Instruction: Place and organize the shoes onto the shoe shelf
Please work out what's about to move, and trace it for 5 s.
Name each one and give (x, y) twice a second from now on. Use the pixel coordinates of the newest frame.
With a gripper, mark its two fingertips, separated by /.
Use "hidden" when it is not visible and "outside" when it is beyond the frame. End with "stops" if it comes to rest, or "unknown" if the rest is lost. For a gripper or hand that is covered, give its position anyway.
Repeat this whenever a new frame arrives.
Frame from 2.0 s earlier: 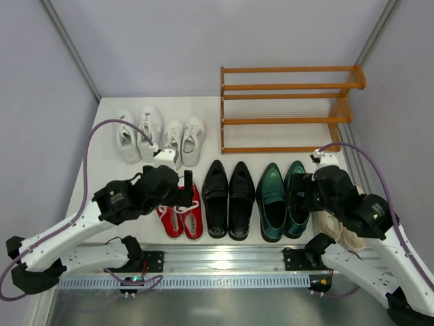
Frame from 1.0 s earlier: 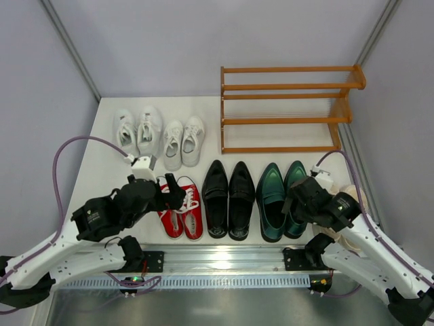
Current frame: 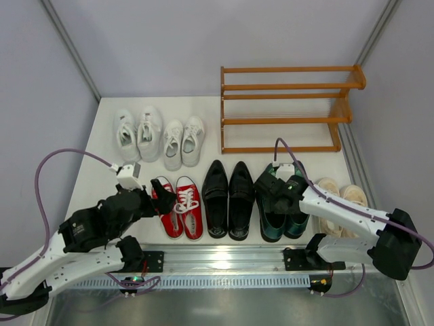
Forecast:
green loafer: (271, 202) (271, 202) (272, 200) (275, 194) (276, 183) (276, 167) (268, 153) (259, 142) (250, 130) (243, 127) (243, 126)
green loafer: (296, 200) (296, 200) (297, 199) (302, 193) (304, 181) (302, 166) (293, 150) (282, 139) (272, 126) (265, 122) (265, 125)
robot's left gripper: (152, 197)/(175, 195) (146, 199)/(168, 196) (148, 199)/(171, 196) (149, 198)/(171, 195) (148, 198)/(170, 194) (145, 197)/(166, 194) (143, 197)/(164, 194) (141, 198)/(161, 194) (141, 199)/(161, 195) (139, 199)/(159, 195) (138, 199)/(158, 195)
robot's right gripper: (273, 208)/(292, 208) (278, 209)/(288, 210) (284, 210)/(289, 212) (287, 209)/(288, 209) (291, 192)/(292, 192) (292, 174)/(293, 175) (283, 160)/(284, 160) (272, 150)/(273, 150) (262, 137)/(263, 137) (256, 133)/(257, 133) (251, 126)/(264, 128)

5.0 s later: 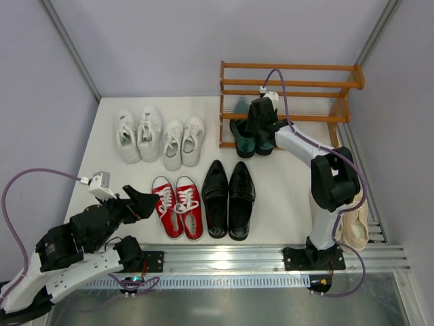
black loafer: (216, 200) (216, 200) (216, 200) (216, 200) (216, 200) (224, 205) (255, 202) (288, 180) (293, 179) (293, 170) (294, 158)
black loafer: (241, 201) (241, 201) (241, 201) (241, 201) (241, 201) (250, 206) (281, 205) (316, 188) (321, 185) (320, 174) (318, 162)
robot's right gripper: (251, 126)/(263, 128) (261, 137)/(279, 140) (231, 186)/(252, 183) (218, 213)/(239, 211) (218, 213)/(232, 213) (229, 213)/(230, 213) (273, 219)/(274, 219) (306, 195)/(308, 196) (310, 194)/(311, 195) (307, 184)/(308, 184) (306, 169)/(307, 169)

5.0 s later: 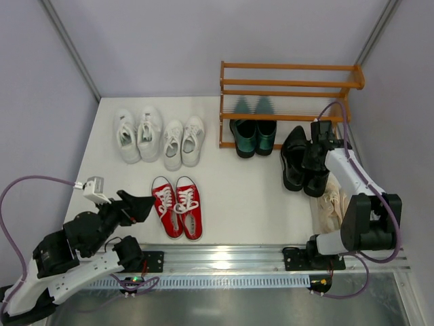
black loafer: (294, 158) (292, 144) (293, 136) (295, 130) (295, 128) (295, 125) stops
black loafer: (318, 162) (317, 147) (317, 137) (319, 131) (318, 129) (319, 126) stops
robot's left gripper: (136, 200)/(154, 197) (137, 201)/(154, 198) (134, 201)/(150, 199) (131, 201)/(146, 199) (130, 203)/(145, 201) (128, 204)/(143, 202) (127, 205)/(142, 202) (129, 203)/(144, 201) (141, 200)/(157, 199) (152, 201)/(170, 200) (160, 217)/(182, 213)
robot's right gripper: (306, 168)/(307, 168) (306, 155)/(308, 155) (308, 145)/(309, 145) (309, 139)/(311, 139) (309, 136)/(310, 136) (307, 133)/(312, 134) (305, 127)/(319, 128) (313, 133)/(333, 140) (330, 175)/(353, 192) (308, 181)/(329, 197) (263, 195)/(286, 198)

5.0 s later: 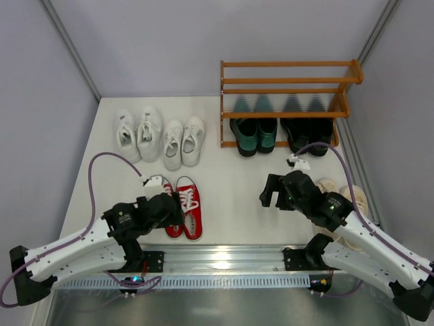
red sneaker: (167, 207) (167, 207) (171, 208) (204, 211) (219, 204) (220, 204) (220, 204) (220, 204) (220, 204) (220, 204) (224, 201)
red sneaker: (189, 208) (189, 208) (193, 209) (226, 217) (241, 208) (243, 209) (243, 209) (243, 209) (243, 209) (243, 208) (247, 202)
robot's left gripper: (160, 217)/(183, 213) (170, 216)/(190, 215) (183, 222)/(184, 222) (215, 227)/(215, 227) (232, 217)/(236, 217) (215, 200)/(239, 199) (171, 203)/(193, 200) (152, 209)/(174, 204) (147, 211)/(168, 206) (143, 213)/(163, 207) (142, 214)/(162, 207)
robot's right gripper: (262, 197)/(285, 199) (259, 195)/(284, 197) (261, 196)/(286, 199) (268, 195)/(293, 199) (271, 194)/(296, 199) (259, 194)/(284, 195) (224, 211)/(247, 208) (220, 216)/(242, 217) (230, 215)/(237, 215) (228, 216)/(236, 216) (238, 212)/(239, 212)

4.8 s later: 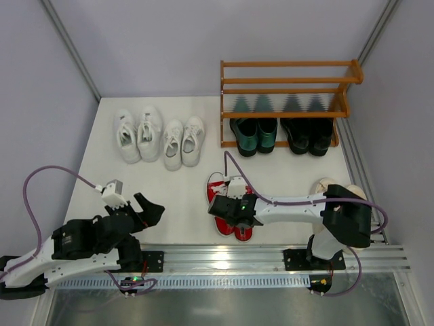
red sneaker: (220, 204) (229, 198) (245, 157) (245, 123) (239, 100) (238, 98) stops
red sneaker: (242, 208) (252, 196) (269, 158) (268, 126) (262, 103) (260, 100) (258, 99) stops
robot's left gripper: (143, 214)/(163, 207) (142, 213)/(161, 206) (141, 212)/(161, 205) (139, 210)/(159, 204) (135, 211)/(154, 205) (133, 211)/(152, 204) (132, 211)/(149, 204) stops
robot's right gripper: (233, 215)/(234, 215) (247, 204)/(247, 204) (264, 166)/(265, 165) (259, 129)/(260, 129) (253, 105)/(253, 105) (252, 104)/(252, 104) (243, 94)/(255, 96) (247, 101)/(266, 104) (258, 104)/(274, 107) (261, 112)/(264, 113) (261, 109)/(262, 110)

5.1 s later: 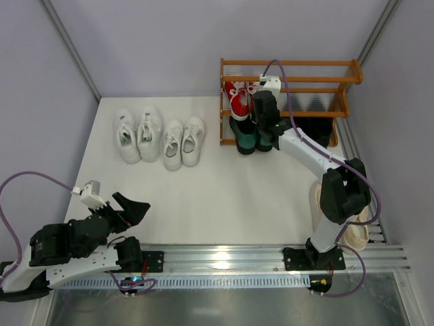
beige sneaker: (328, 210) (328, 210) (328, 210) (328, 210) (328, 210) (328, 210) (328, 210) (328, 210) (278, 214) (235, 208) (229, 207)
robot's left gripper: (131, 211)/(148, 204) (131, 211)/(148, 204) (131, 211)/(147, 204) (149, 205)/(169, 202) (253, 192)/(277, 199) (315, 192)/(338, 200) (309, 210)/(328, 216) (317, 216)/(318, 216) (267, 216)/(268, 216) (220, 209)/(225, 211) (200, 200)/(223, 206)
robot's right gripper: (261, 109)/(262, 109) (258, 108)/(259, 108) (248, 106)/(269, 108) (284, 132)/(308, 141) (332, 156)/(355, 175) (346, 163)/(368, 183) (346, 166)/(368, 186) (345, 168)/(367, 188) (334, 172)/(358, 190) (319, 183)/(342, 199) (341, 196)/(360, 217)

